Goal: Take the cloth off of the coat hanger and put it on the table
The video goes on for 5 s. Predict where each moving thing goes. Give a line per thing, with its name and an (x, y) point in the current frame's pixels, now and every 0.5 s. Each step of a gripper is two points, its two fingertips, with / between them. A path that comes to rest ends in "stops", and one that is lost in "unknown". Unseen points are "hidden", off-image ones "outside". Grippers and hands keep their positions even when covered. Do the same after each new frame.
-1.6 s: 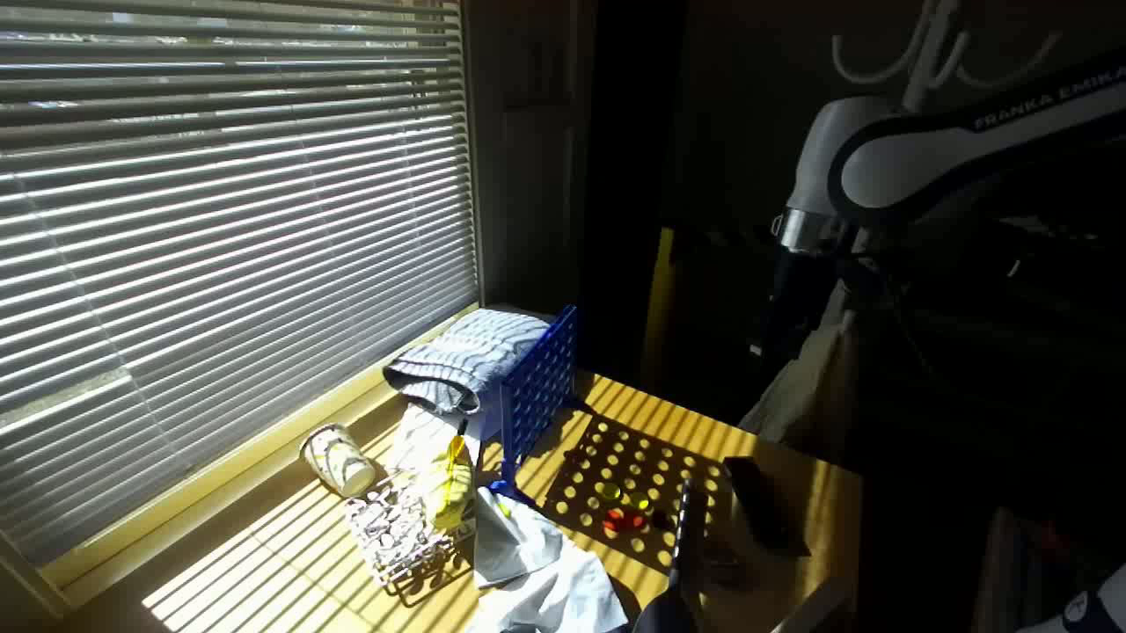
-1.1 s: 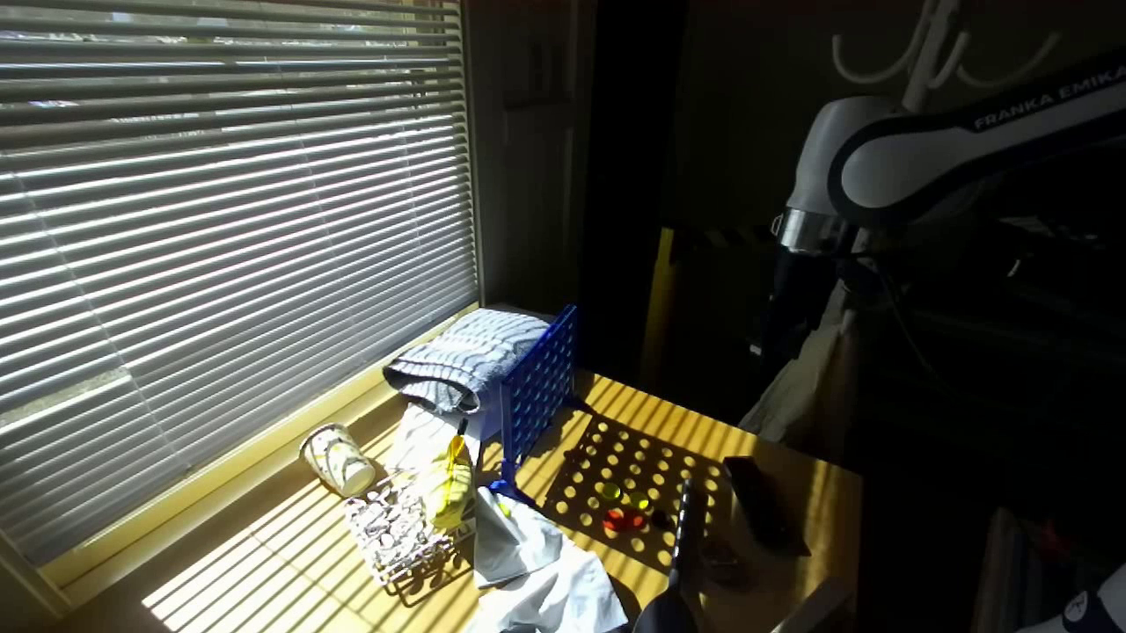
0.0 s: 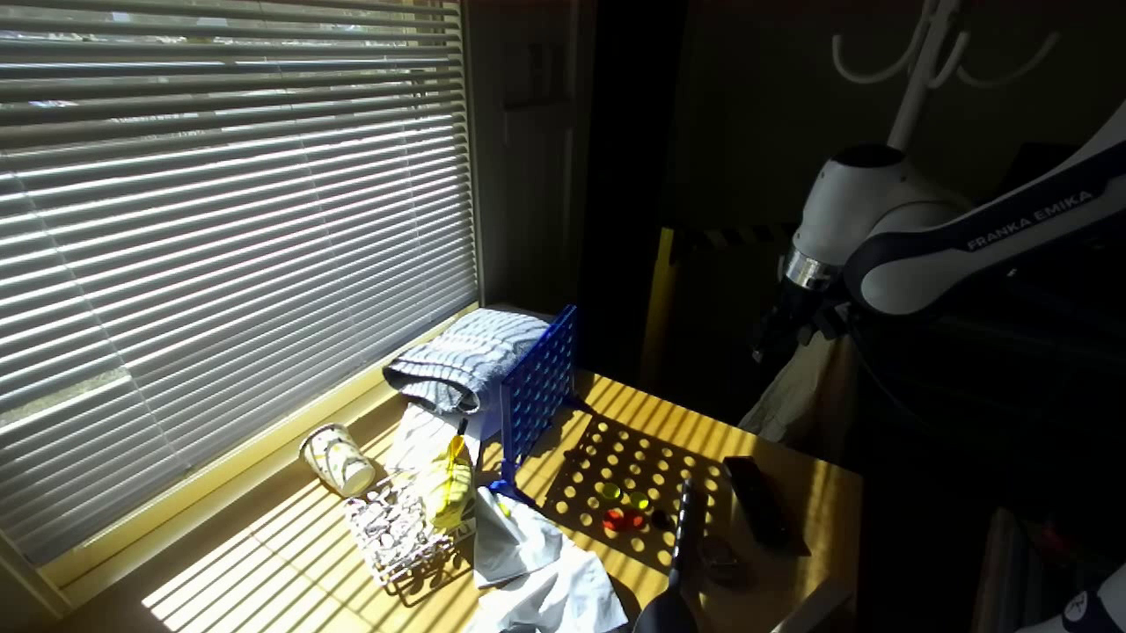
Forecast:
black robot gripper: (755, 355)/(774, 368) (761, 348)/(786, 362) (767, 341)/(797, 356) (773, 334)/(808, 350) (786, 331)/(819, 347) (798, 335)/(826, 351) (783, 346)/(813, 362) (777, 357)/(808, 373) (771, 368)/(802, 383) (777, 373)/(793, 383) (784, 366)/(792, 374)

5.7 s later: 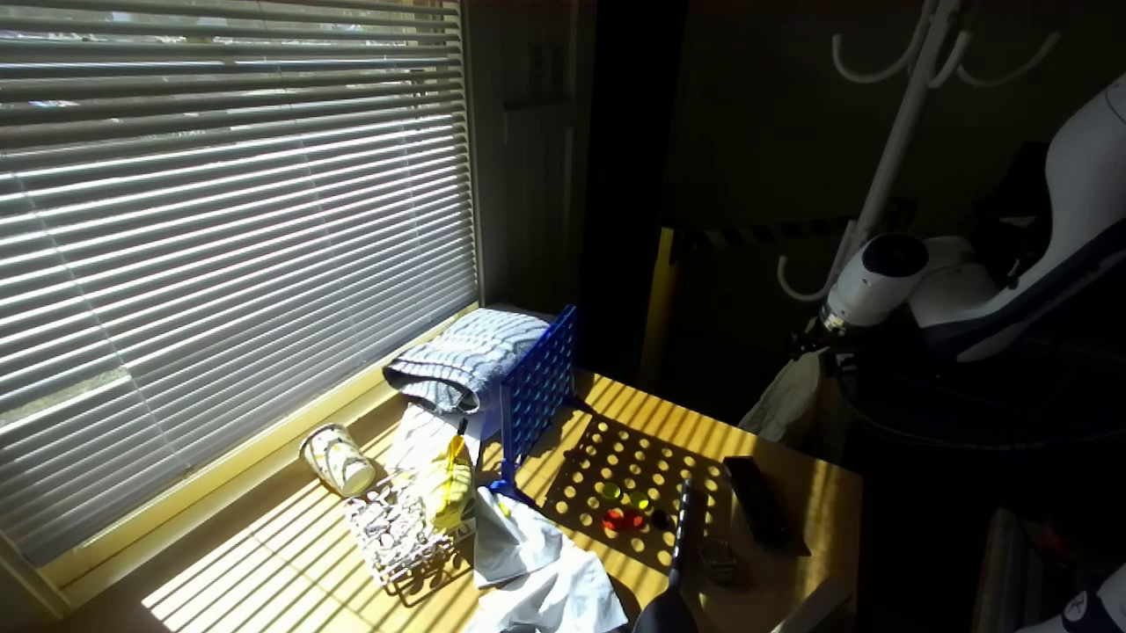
cream cloth: (806, 411) (804, 410) (802, 408) (799, 405) (796, 398) (794, 390) (791, 376) (791, 365) (768, 358) (732, 352) (696, 345)
black robot gripper: (792, 350)/(797, 355) (791, 342)/(796, 347) (790, 334)/(796, 339) (790, 323)/(795, 329) (789, 312)/(794, 317) (785, 301)/(791, 306) (783, 280)/(788, 285) (781, 265)/(786, 271) (764, 257)/(769, 262) (741, 248)/(746, 254) (717, 240)/(723, 245)

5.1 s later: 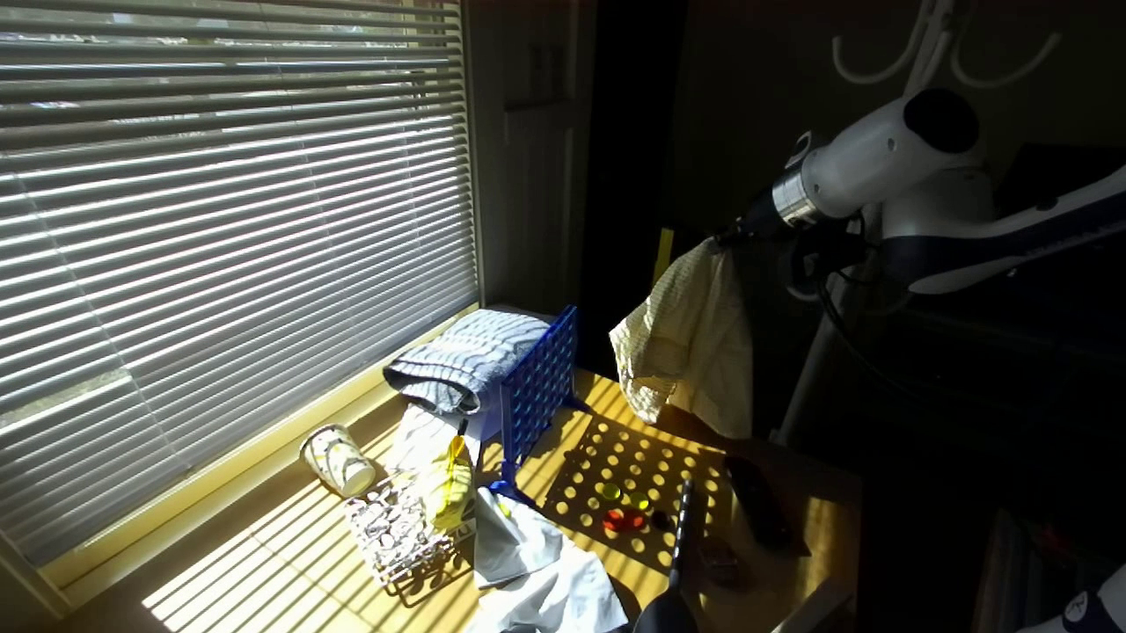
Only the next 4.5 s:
cream cloth: (691, 345) (674, 363) (653, 395) (644, 406) (649, 409) (651, 415) stops
black robot gripper: (714, 239)/(720, 244) (675, 262)/(680, 267) (639, 319)/(644, 324) (643, 329)/(649, 334) (676, 332)/(683, 336) (692, 350)/(699, 354) (694, 371)/(702, 375) (689, 390)/(705, 394) (678, 389)/(713, 397) (671, 373)/(710, 382)

